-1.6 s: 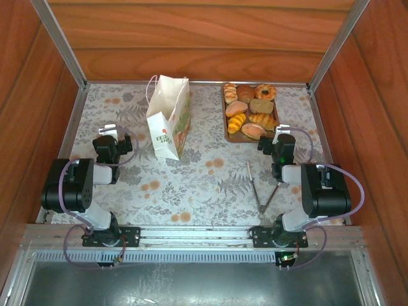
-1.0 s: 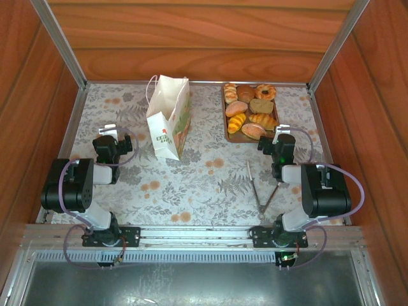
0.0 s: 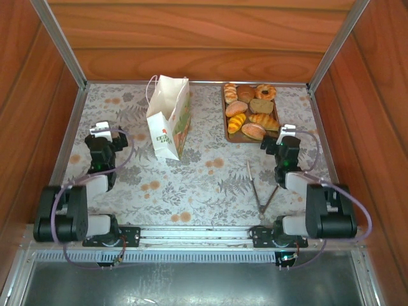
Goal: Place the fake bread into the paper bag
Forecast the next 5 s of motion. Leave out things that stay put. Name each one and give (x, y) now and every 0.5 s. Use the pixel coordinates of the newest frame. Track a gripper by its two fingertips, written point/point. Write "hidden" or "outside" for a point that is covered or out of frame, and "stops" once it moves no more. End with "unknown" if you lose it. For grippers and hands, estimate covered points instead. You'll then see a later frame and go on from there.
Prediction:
brown tray: (251, 113) (251, 113) (251, 113) (251, 113) (251, 113) (251, 113) (251, 113) (251, 113) (251, 113) (250, 112) (242, 116)
sugared oval bread roll: (254, 131) (254, 131) (254, 131) (254, 131) (254, 131) (254, 131) (254, 131) (254, 131) (254, 131) (253, 131) (245, 134)
long golden croissant: (264, 121) (264, 121) (264, 121) (264, 121) (264, 121) (264, 121) (264, 121) (264, 121) (264, 121) (263, 121) (255, 124)
yellow striped croissant: (237, 123) (237, 123) (237, 123) (237, 123) (237, 123) (237, 123) (237, 123) (237, 123) (237, 123) (235, 122) (227, 126)
small striped loaf: (230, 93) (230, 93) (230, 93) (230, 93) (230, 93) (230, 93) (230, 93) (230, 93) (230, 93) (230, 92) (221, 96)
round brown bun: (245, 94) (245, 94) (245, 94) (245, 94) (245, 94) (245, 94) (245, 94) (245, 94) (245, 94) (245, 93) (235, 96)
ring-shaped bread: (265, 92) (265, 92) (265, 92) (265, 92) (265, 92) (265, 92) (265, 92) (265, 92) (265, 92) (265, 92) (256, 94)
brown bread slice: (261, 106) (261, 106) (261, 106) (261, 106) (261, 106) (261, 106) (261, 106) (261, 106) (261, 106) (261, 106) (252, 109)
pinkish oval bread roll: (236, 108) (236, 108) (236, 108) (236, 108) (236, 108) (236, 108) (236, 108) (236, 108) (236, 108) (235, 108) (227, 112)
robot's left gripper: (95, 131)/(119, 128) (96, 102)/(118, 95) (132, 106)/(155, 103) (145, 101)/(156, 100) (151, 100)/(151, 100) stops
robot's right gripper: (267, 133)/(289, 137) (268, 128)/(289, 134) (257, 141)/(276, 148) (257, 143)/(276, 150) (282, 133)/(294, 146) (286, 139)/(289, 147) (282, 135)/(285, 142) (279, 135)/(282, 142) (278, 134)/(282, 141) (276, 135)/(280, 140) (276, 139)/(277, 140)

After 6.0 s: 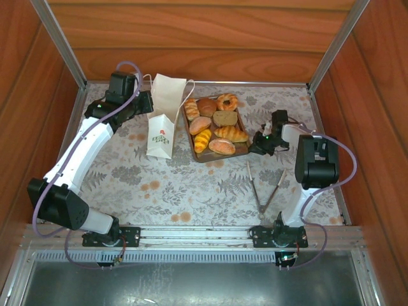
metal tongs with white tips: (265, 189) (265, 189) (265, 189) (265, 189) (265, 189) (265, 188) (263, 186) (261, 183) (258, 180) (260, 177) (271, 163)
robot's left gripper: (149, 100)/(150, 100) (144, 100)/(144, 100) (136, 103)/(148, 98) (124, 107)/(144, 102) (120, 108)/(141, 104) stops
robot's right gripper: (249, 149)/(251, 150) (257, 136)/(267, 141) (260, 159)/(281, 169) (256, 181)/(279, 191) (253, 193)/(274, 204) (249, 192)/(270, 202) (248, 191)/(268, 200) (247, 188)/(266, 196) (245, 186)/(263, 193) (250, 183)/(264, 189) (264, 174)/(275, 178)

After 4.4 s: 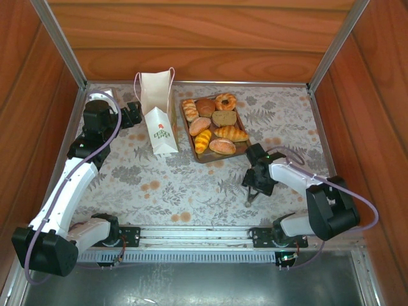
metal tongs with white tips: (258, 179) (269, 167) (281, 147) (263, 134) (249, 143) (243, 151) (239, 152) (236, 151) (238, 147) (241, 136) (239, 120)
sugared oval bread roll: (222, 147) (222, 147) (222, 147) (222, 147) (222, 147) (222, 147) (222, 147) (222, 146) (223, 140) (223, 124) (222, 101)
robot's left gripper: (117, 108)/(139, 103) (116, 108)/(138, 103) (114, 110)/(135, 103) (114, 102)/(130, 93) (122, 104)/(137, 94) (123, 105)/(137, 95) (122, 106)/(136, 96) (121, 106)/(136, 95) (121, 106)/(136, 95) (123, 99)/(140, 89) (132, 99)/(145, 93)
robot's right gripper: (247, 185)/(263, 191) (262, 179)/(273, 183) (273, 153)/(284, 157) (260, 141)/(271, 139) (254, 158)/(263, 149) (251, 163)/(257, 152) (248, 161)/(253, 150) (246, 161)/(251, 150) (246, 157)/(251, 149) (248, 151)/(255, 145) (243, 143)/(251, 139)

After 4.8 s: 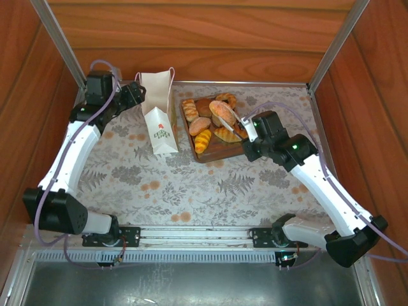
metal tongs with white tips: (239, 127) (240, 111) (193, 93) (172, 91) (170, 96) (172, 100) (173, 90) (213, 82) (228, 98) (234, 119) (240, 141)
sugared oval bread roll: (222, 113) (222, 83) (173, 63) (153, 63) (155, 81) (159, 107) hidden hidden hidden hidden hidden
robot's left gripper: (129, 97)/(145, 89) (135, 99)/(144, 94) (137, 99)/(142, 97) (138, 101)/(142, 98) (137, 100)/(141, 98) (137, 100)/(141, 98) (135, 101)/(146, 95) (126, 100)/(141, 93) (114, 117)/(131, 109) stops
robot's right gripper: (244, 144)/(252, 140) (240, 125)/(249, 122) (196, 105)/(204, 102) (167, 103)/(176, 102) (172, 108)/(181, 107) (172, 111)/(185, 108) (170, 105)/(183, 102) (208, 86)/(221, 84) (242, 141)/(255, 135) (247, 149)/(257, 139) (248, 151)/(256, 140)

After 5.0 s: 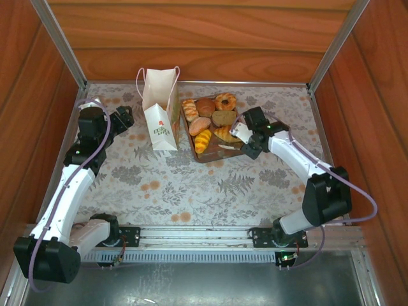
metal tongs with white tips: (240, 141) (242, 140) (244, 138) (245, 129) (228, 111) (208, 91) (175, 91) (173, 101) (173, 105) (176, 92) (198, 93)
long golden croissant: (231, 134) (231, 134) (231, 134) (228, 120) (210, 90) (189, 57) (161, 62) (161, 77) (162, 91) (165, 104) (168, 112)
robot's left gripper: (112, 117)/(129, 108) (113, 117)/(130, 108) (113, 117)/(129, 108) (113, 110)/(129, 101) (125, 94)/(140, 86) (135, 98)/(144, 93) (138, 97)/(144, 93) (138, 99)/(143, 96) (136, 101)/(141, 98) (136, 102)/(144, 96) (124, 103)/(138, 95)
robot's right gripper: (248, 151)/(256, 140) (249, 151)/(256, 140) (251, 148)/(258, 139) (251, 141)/(257, 135) (246, 126)/(254, 123) (208, 106)/(214, 106) (173, 102)/(181, 103) (168, 113)/(176, 114) (171, 117)/(184, 117) (170, 113)/(183, 112) (197, 94)/(210, 93)

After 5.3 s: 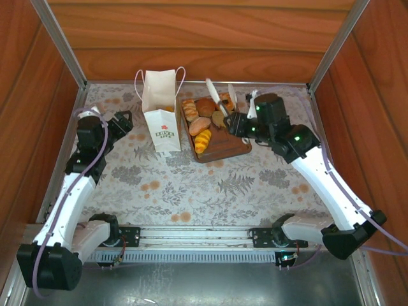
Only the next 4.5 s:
metal tongs with white tips: (229, 108) (222, 141) (212, 144) (208, 145) (209, 144) (217, 139) (225, 119) (205, 93) (175, 91) (172, 102)
yellow striped croissant: (202, 142) (202, 142) (202, 142) (202, 142) (204, 141) (211, 132) (215, 100) (188, 67) (156, 69) (156, 86)
robot's left gripper: (115, 121)/(130, 112) (114, 135)/(127, 123) (114, 135)/(126, 123) (114, 135)/(127, 123) (114, 135)/(127, 124) (112, 129)/(126, 119) (116, 103)/(131, 94) (134, 102)/(144, 94) (137, 102)/(143, 98) (137, 105)/(142, 101)
robot's right gripper: (224, 120)/(236, 122) (218, 153)/(230, 156) (207, 153)/(219, 156) (204, 156)/(217, 157) (208, 156)/(217, 156) (216, 152)/(224, 152) (227, 133)/(236, 133) (207, 102)/(215, 100) (173, 103)/(181, 99) (175, 114)/(184, 110)

